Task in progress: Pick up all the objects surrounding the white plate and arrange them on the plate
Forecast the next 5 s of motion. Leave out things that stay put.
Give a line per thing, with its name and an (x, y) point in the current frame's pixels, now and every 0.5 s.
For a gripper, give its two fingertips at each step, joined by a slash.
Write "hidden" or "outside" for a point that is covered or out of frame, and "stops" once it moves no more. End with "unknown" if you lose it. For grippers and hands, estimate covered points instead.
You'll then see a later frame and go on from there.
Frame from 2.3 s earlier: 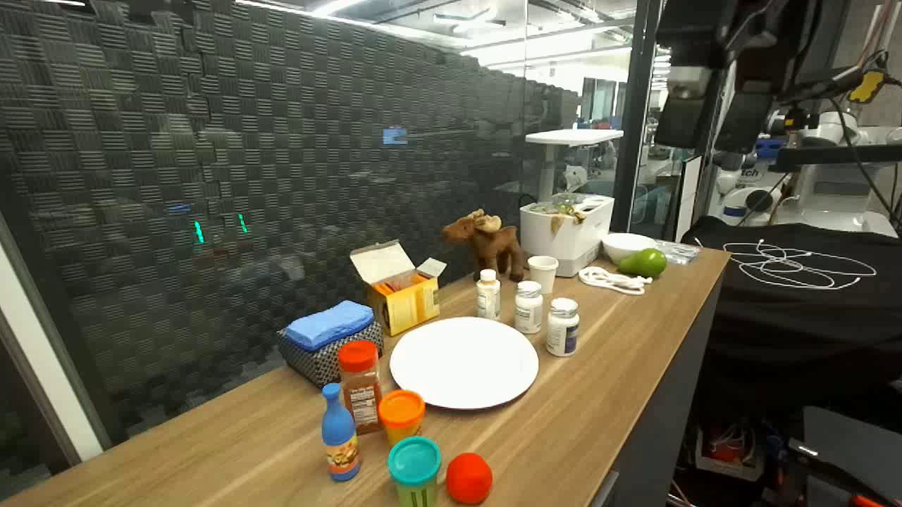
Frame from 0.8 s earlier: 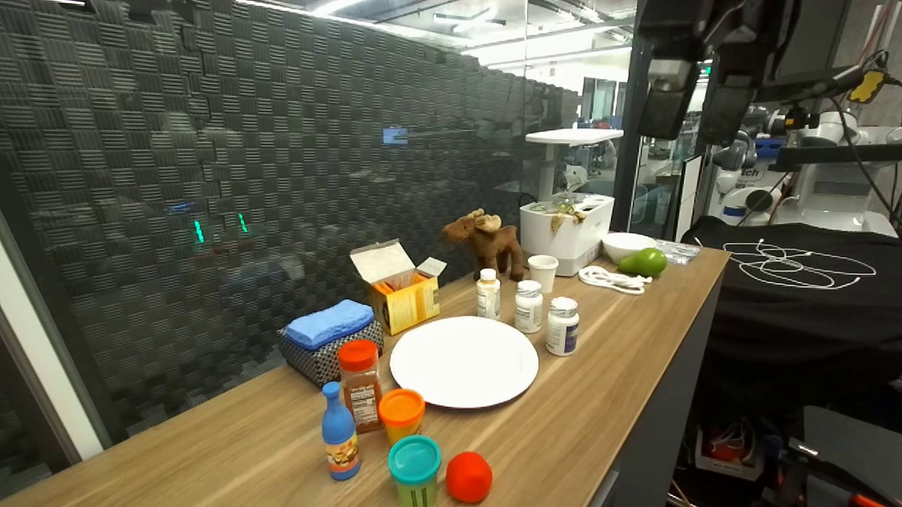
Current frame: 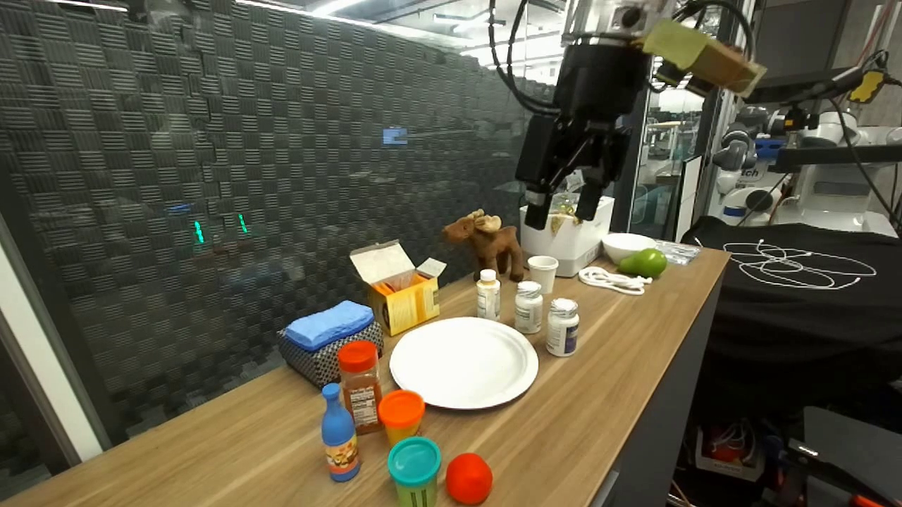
slim pill bottle with beige contents: (488, 296) (488, 296) (488, 296) (488, 296) (488, 296) (488, 295) (486, 295) (472, 302) (459, 309) (448, 315) (446, 318)
gripper: (581, 218)/(536, 227) (536, 244)/(495, 259) (513, 253)/(474, 267) (504, 257)/(467, 270) (510, 264)/(473, 277) (504, 273)/(476, 284) (493, 275)/(482, 279) (490, 242)/(478, 245) (457, 252)/(444, 257) (449, 294)/(435, 301) (445, 303)/(432, 310)

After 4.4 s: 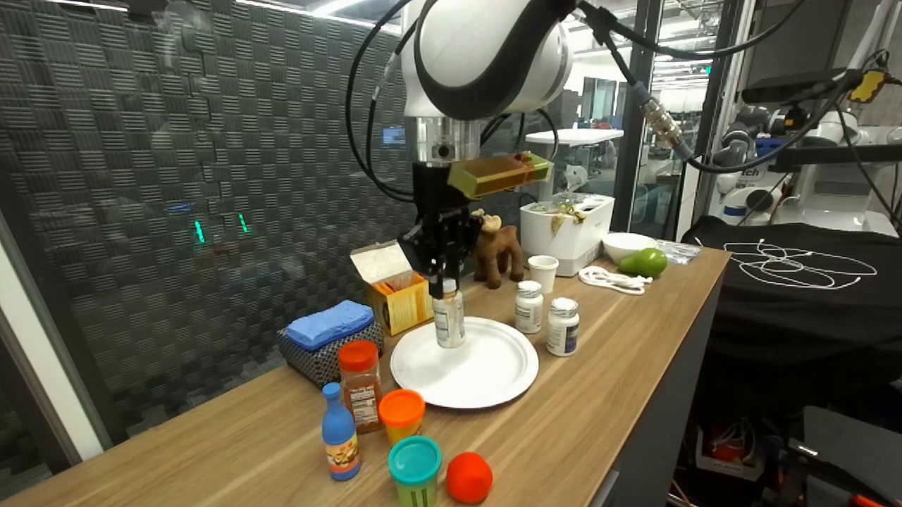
gripper: (451, 290)/(438, 296) (445, 301)/(431, 308) (446, 305)/(432, 312) (451, 298)/(430, 307) (464, 239)/(420, 251) (509, 231)/(470, 246) (544, 254)/(509, 271) (558, 270)/(523, 288) (556, 278)/(521, 295) (549, 287)/(524, 297) (542, 287)/(525, 294)

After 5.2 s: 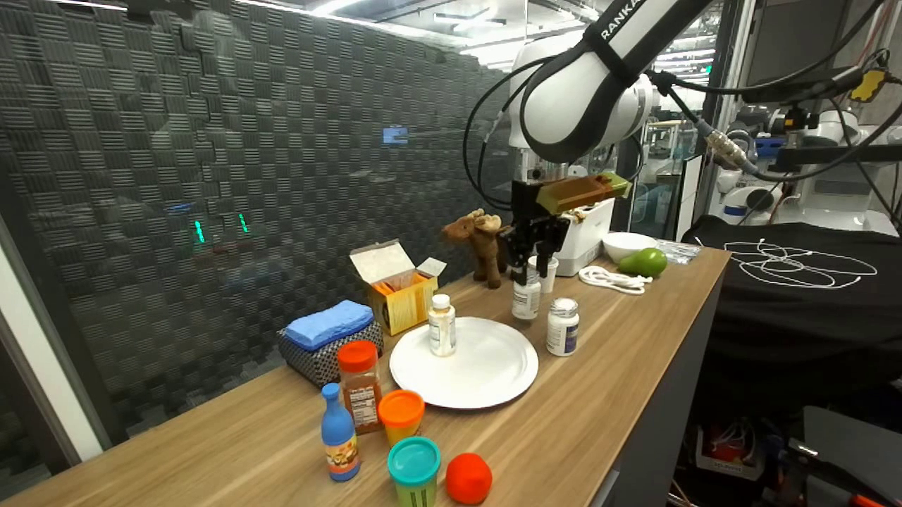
white pill bottle with grey label: (526, 294) (500, 283) (481, 308) (476, 313) (471, 318) stops
gripper: (541, 277)/(523, 284) (514, 263)/(495, 271) (497, 289)/(478, 300) (490, 298)/(472, 309) (486, 296)/(467, 306) (487, 301)/(469, 311) (489, 300)/(467, 315) (495, 265)/(461, 289) (526, 239)/(489, 260) (567, 270)/(523, 284) (588, 290)/(542, 303)

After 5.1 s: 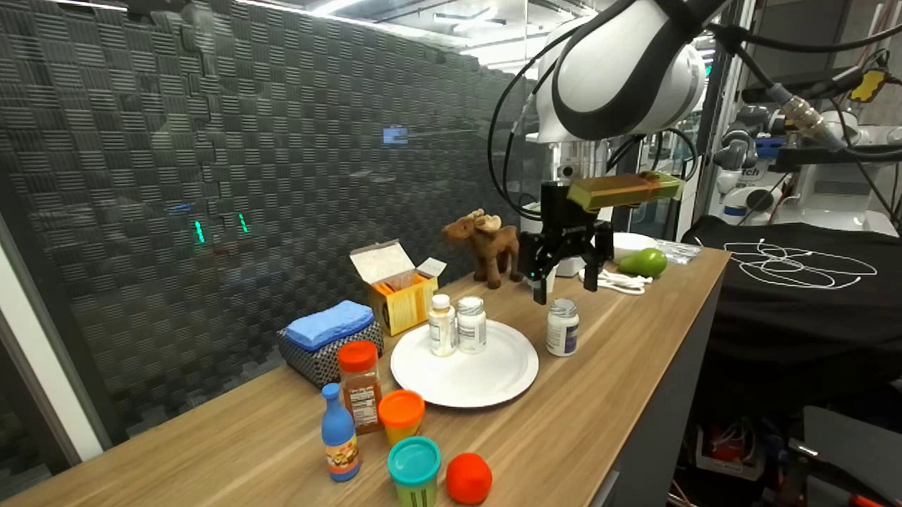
white pill bottle with blue label: (562, 327) (562, 327) (562, 325) (557, 315) (534, 310) (512, 305) (508, 315) (505, 327) (503, 335) stops
gripper: (589, 291)/(544, 304) (595, 302)/(549, 316) (585, 315)/(553, 325) (572, 302)/(550, 310) (543, 269)/(521, 279) (525, 289)/(503, 300) (525, 314)/(503, 326) (521, 321)/(499, 333) (521, 317)/(493, 331) (524, 274)/(480, 292) (496, 240)/(441, 256)

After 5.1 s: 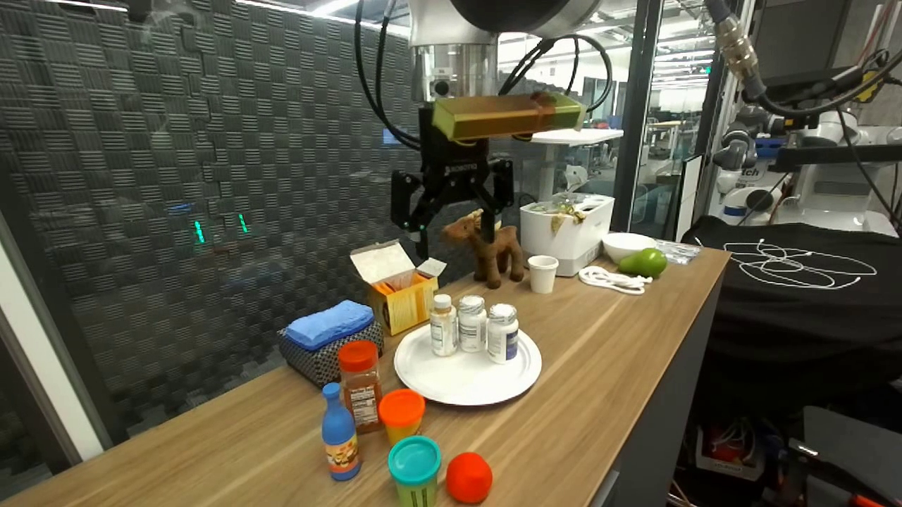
gripper: (484, 242)/(425, 257) (452, 279)/(381, 294) (425, 310)/(348, 322) (410, 336)/(331, 346) (401, 357)/(321, 371) (382, 358)/(333, 367) (361, 366)/(358, 367) (351, 344)/(341, 346) (369, 323)/(316, 335) (394, 346)/(323, 367) (388, 345)/(336, 361)

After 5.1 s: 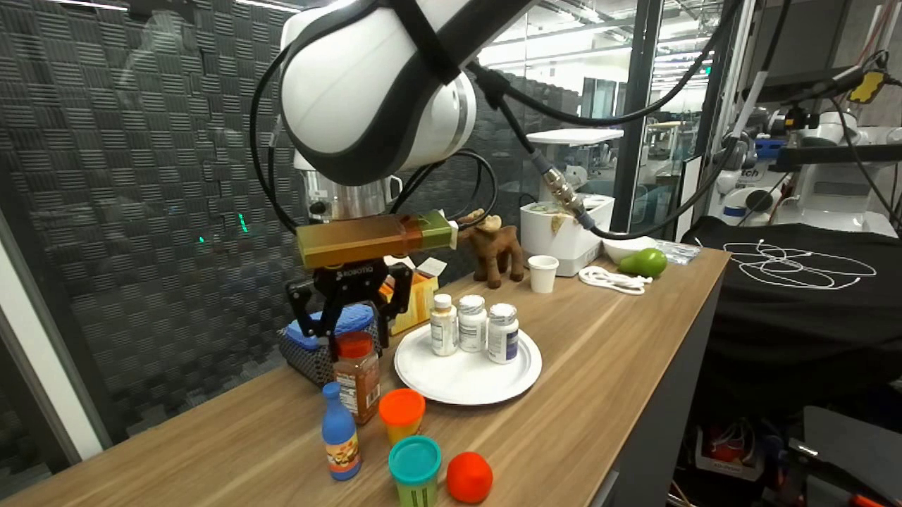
spice jar with red lid: (357, 379) (353, 367) (363, 338) (396, 320) (425, 334) (442, 336) (462, 333) (472, 332) stops
gripper: (384, 343)/(336, 357) (370, 341)/(334, 351) (374, 298)/(340, 306) (413, 289)/(382, 298) (439, 304)/(410, 314) (453, 309)/(424, 319) (476, 302)/(449, 312) (484, 304)/(457, 314) (495, 287)/(442, 303) (474, 257)/(414, 268) (472, 298)/(400, 309)

